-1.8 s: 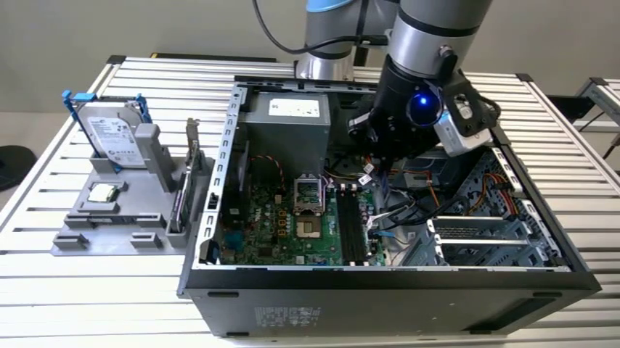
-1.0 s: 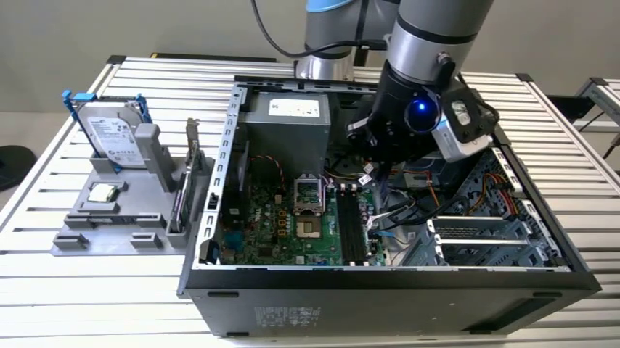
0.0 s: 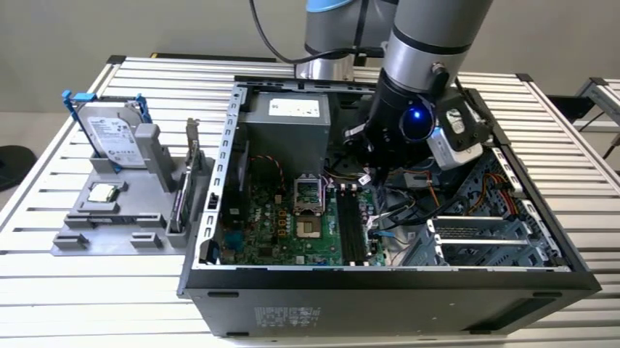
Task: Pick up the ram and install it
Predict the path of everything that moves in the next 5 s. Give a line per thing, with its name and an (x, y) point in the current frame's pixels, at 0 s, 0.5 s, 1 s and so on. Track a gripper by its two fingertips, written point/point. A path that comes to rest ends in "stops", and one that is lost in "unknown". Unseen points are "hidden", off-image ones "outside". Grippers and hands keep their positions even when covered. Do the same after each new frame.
RAM stick: (379, 190) (378, 192) (377, 193) (376, 195) (375, 197) (373, 199) (372, 202) (371, 204) stops
gripper: (377, 181)/(377, 181) (376, 183)/(376, 183) (374, 185)/(374, 185) (374, 187)/(374, 187) (373, 190)/(373, 190) (372, 193)/(372, 193) (371, 195)/(371, 195) (370, 198)/(370, 198) stops

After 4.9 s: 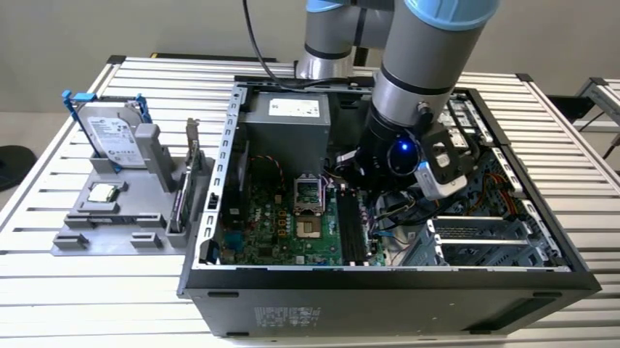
gripper: (369, 202)/(369, 202) (368, 204)/(368, 204) (368, 205)/(368, 205) (367, 206)/(367, 206) (367, 207)/(367, 207) (367, 207)/(367, 207) (367, 207)/(367, 207) (366, 209)/(366, 209) (366, 211)/(366, 211) (365, 213)/(365, 213) (365, 216)/(365, 216)

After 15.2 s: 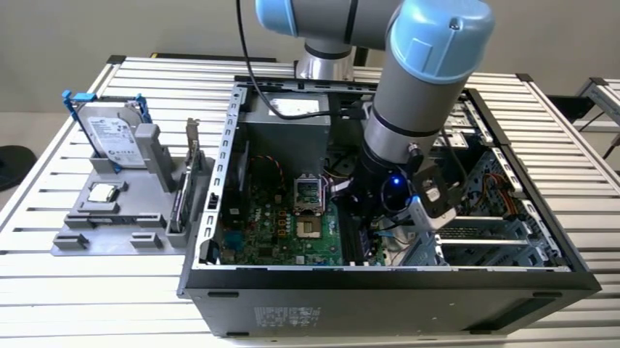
gripper: (362, 226)/(362, 226) (362, 227)/(362, 227) (362, 227)/(362, 227) (390, 223)/(336, 223) (390, 223)/(336, 223) (392, 219)/(337, 219) (394, 213)/(339, 213) stops

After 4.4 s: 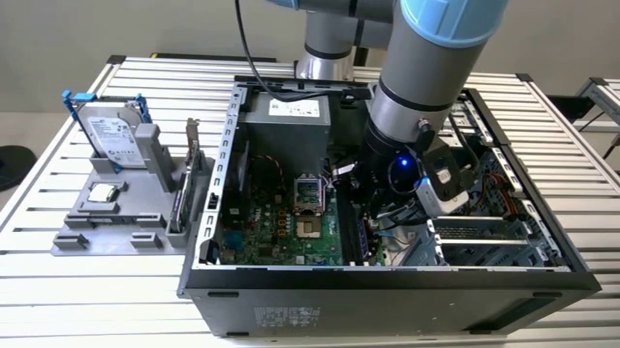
gripper: (396, 210)/(339, 209) (394, 213)/(339, 212) (393, 216)/(338, 215) (391, 219)/(337, 218) (390, 220)/(336, 220) (362, 224)/(362, 224) stops

